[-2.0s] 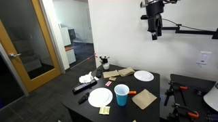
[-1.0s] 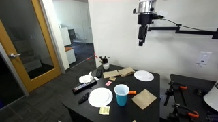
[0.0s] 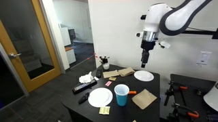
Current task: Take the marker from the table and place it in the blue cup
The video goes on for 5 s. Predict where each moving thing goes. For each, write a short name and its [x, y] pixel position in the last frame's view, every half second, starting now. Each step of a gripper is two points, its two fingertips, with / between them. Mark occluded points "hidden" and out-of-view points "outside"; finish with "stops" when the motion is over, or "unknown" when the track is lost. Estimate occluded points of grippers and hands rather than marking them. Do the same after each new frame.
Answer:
gripper: [142, 61]/[142, 67] [142, 63]/[143, 69] [141, 65]/[142, 71] [139, 71]/[140, 78] [136, 78]/[139, 85] [133, 82]/[136, 90] [130, 83]/[133, 91] [128, 85]/[131, 93] [128, 87]/[131, 95] [128, 87]/[130, 94] [128, 91]/[129, 93]

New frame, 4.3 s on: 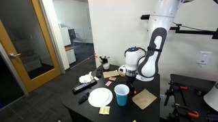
orange marker: [129, 93] [129, 92] [128, 89] [126, 83] [127, 73] [127, 64] [127, 60] [127, 62] [125, 67] [120, 71] [115, 70]
gripper: [128, 87]/[131, 95] [128, 90]/[130, 94] [128, 91]/[128, 92] [127, 82]/[127, 84] [127, 71]/[127, 73] [128, 63]/[128, 64] [128, 60]/[128, 62] [128, 61]/[128, 62] [125, 68]/[126, 69] [120, 72]/[122, 73] [115, 72]/[116, 72]

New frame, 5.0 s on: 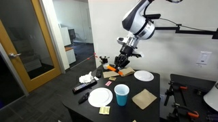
orange marker: [115, 70] [116, 71] [117, 72] [119, 72] [121, 71] [121, 69] [121, 72] [121, 76] [121, 79] [121, 82] [121, 86]
gripper: [115, 72]/[116, 72] [115, 73]/[117, 73] [117, 74]/[120, 75] [117, 75]/[120, 75] [120, 73]/[123, 74] [121, 70]/[123, 71] [119, 74]/[122, 75] [120, 78]/[123, 79] [120, 82]/[123, 82] [120, 84]/[122, 85] [119, 86]/[122, 87]

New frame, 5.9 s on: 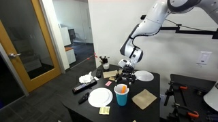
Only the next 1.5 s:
gripper: [117, 86]/[127, 88] [115, 84]/[127, 86] [113, 77]/[127, 79] [115, 71]/[128, 74]

